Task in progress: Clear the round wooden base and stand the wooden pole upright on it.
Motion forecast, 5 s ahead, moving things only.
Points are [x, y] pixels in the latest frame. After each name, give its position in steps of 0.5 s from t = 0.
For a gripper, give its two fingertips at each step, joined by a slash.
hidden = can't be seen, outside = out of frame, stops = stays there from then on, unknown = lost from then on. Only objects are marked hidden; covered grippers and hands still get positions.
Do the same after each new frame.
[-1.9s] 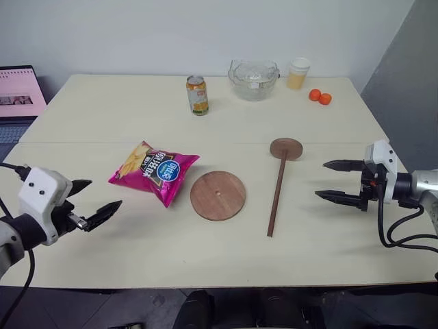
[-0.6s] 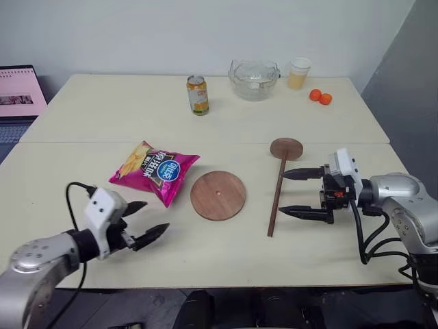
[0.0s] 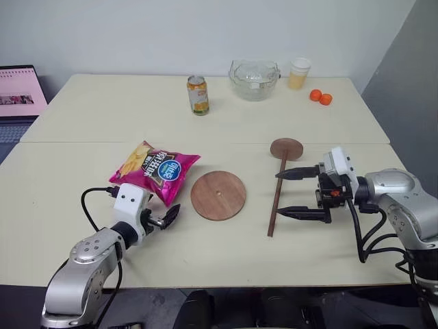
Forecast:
pink bag of potato chips: [154, 171] [153, 168] [139, 158] [72, 140] [39, 141] [54, 146] [69, 151] [69, 154] [69, 154] [68, 154] [66, 155]
left gripper: [153, 194]/[181, 204] [160, 191]/[172, 196] [141, 174]/[147, 178] [85, 150]/[93, 156] [50, 142]/[60, 146] [62, 149]/[84, 155] [74, 156]/[109, 164] [133, 161]/[156, 186] [187, 169]/[196, 206] [208, 178]/[212, 217] [211, 179]/[215, 218]
right gripper: [274, 175]/[276, 210] [275, 175]/[276, 210] [275, 170]/[277, 206] [269, 166]/[268, 201] [262, 159]/[260, 195] [264, 156]/[260, 192] [265, 152]/[261, 188] [281, 153]/[270, 182] [287, 159]/[268, 185] [286, 170]/[263, 187] [282, 175]/[266, 183]

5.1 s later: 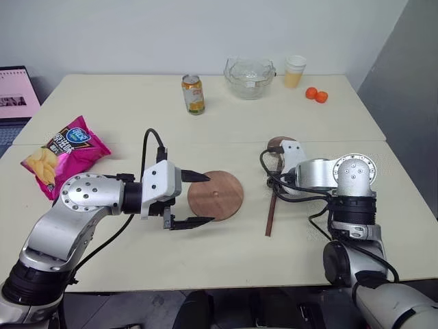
wooden pole with round top: [278, 171] [268, 154] [224, 105] [192, 105] [192, 121] [193, 129] [194, 135] [194, 135] [197, 141] [196, 137] [199, 141]
left gripper: [211, 179]/[216, 218] [195, 182]/[202, 219] [155, 191]/[171, 222] [155, 192]/[173, 221] [158, 191]/[175, 221] [159, 192]/[175, 222] [164, 192]/[179, 222] [163, 192]/[179, 221] [163, 190]/[179, 220] [163, 188]/[178, 219] [163, 187]/[179, 216]
right gripper: [281, 175]/[268, 182] [269, 162]/[261, 165] [221, 126]/[216, 131] [189, 132]/[185, 139] [190, 143]/[186, 150] [191, 148]/[187, 155] [192, 153]/[189, 160] [194, 151]/[190, 158] [196, 156]/[192, 163] [195, 154]/[192, 161] [197, 157]/[194, 163]

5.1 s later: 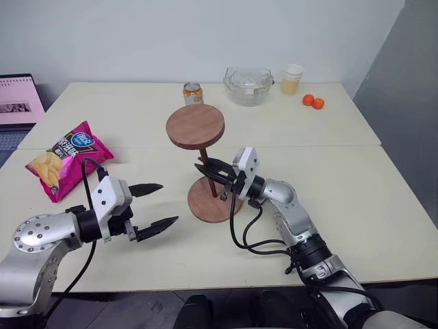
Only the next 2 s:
left gripper: [164, 186]/[179, 216] [165, 186]/[180, 216] [166, 185]/[182, 215] [164, 183]/[180, 213] [151, 178]/[168, 206]
right gripper: [198, 158]/[194, 164] [201, 159]/[198, 165] [204, 161]/[199, 169] [214, 167]/[203, 186] [246, 161]/[237, 193]

